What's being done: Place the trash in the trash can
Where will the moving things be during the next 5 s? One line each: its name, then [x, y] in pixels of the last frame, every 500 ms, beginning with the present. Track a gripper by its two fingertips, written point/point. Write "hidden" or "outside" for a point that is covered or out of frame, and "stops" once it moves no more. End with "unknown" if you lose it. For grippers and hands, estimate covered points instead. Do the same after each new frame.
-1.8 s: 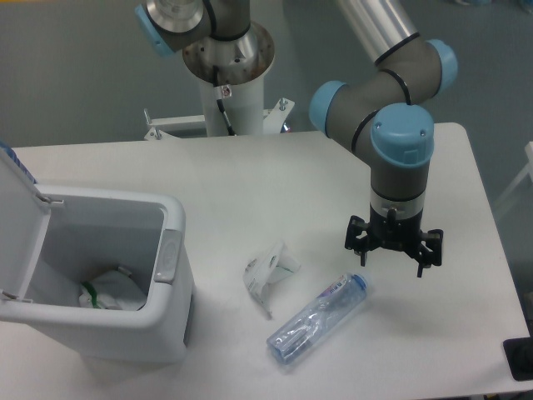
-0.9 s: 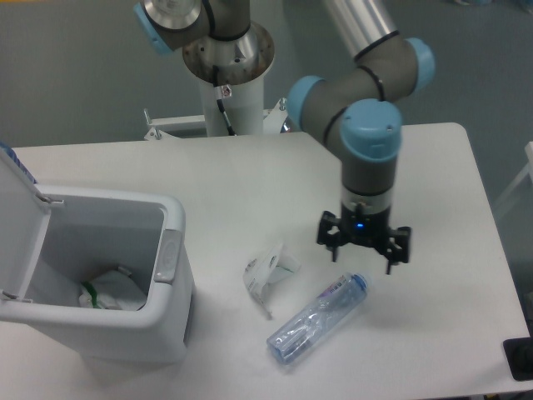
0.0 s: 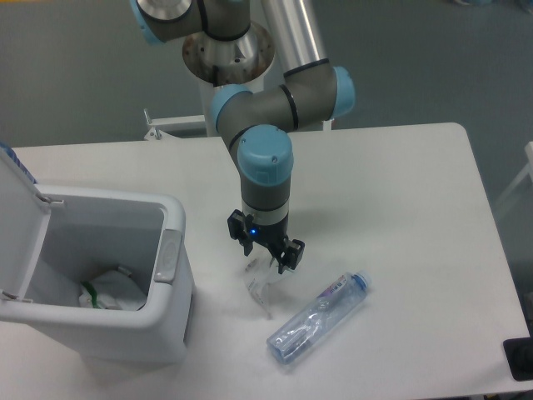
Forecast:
crumpled white plastic wrapper: [270, 275] [265, 279] [269, 283] [274, 287] [267, 287] [241, 279] [155, 249] [118, 273] [116, 283] [114, 283] [113, 286]
black two-finger gripper: [247, 254]/[281, 273] [259, 265]/[267, 270] [262, 267]/[268, 271] [266, 269]/[270, 272] [260, 265]/[264, 266] [239, 249]/[243, 250] [154, 220]/[158, 221] [74, 193]/[120, 216] [173, 251]/[241, 275] [272, 305]/[335, 326] [273, 316]/[325, 342]

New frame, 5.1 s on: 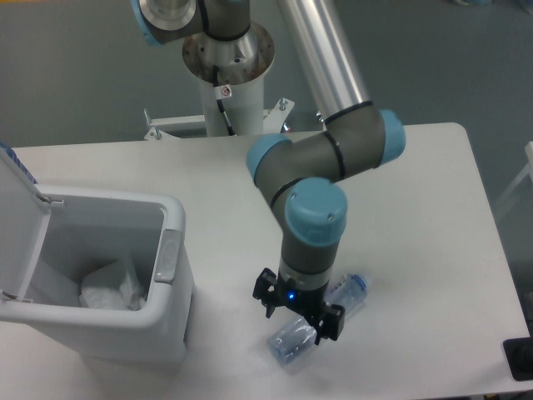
clear plastic bottle: [318, 318] [318, 318] [318, 318] [317, 310] [348, 308] [328, 300] [254, 271] [127, 251] [65, 254] [85, 268] [106, 282]
black two-finger gripper: [268, 317]/[317, 343] [267, 325]/[311, 355] [262, 335]/[300, 361] [266, 341]/[296, 361] [302, 346]/[334, 365] [285, 328]/[330, 348] [211, 282]/[268, 310] [73, 253]/[118, 289] [34, 252]/[71, 289] [134, 263]/[185, 295] [235, 274]/[299, 302]

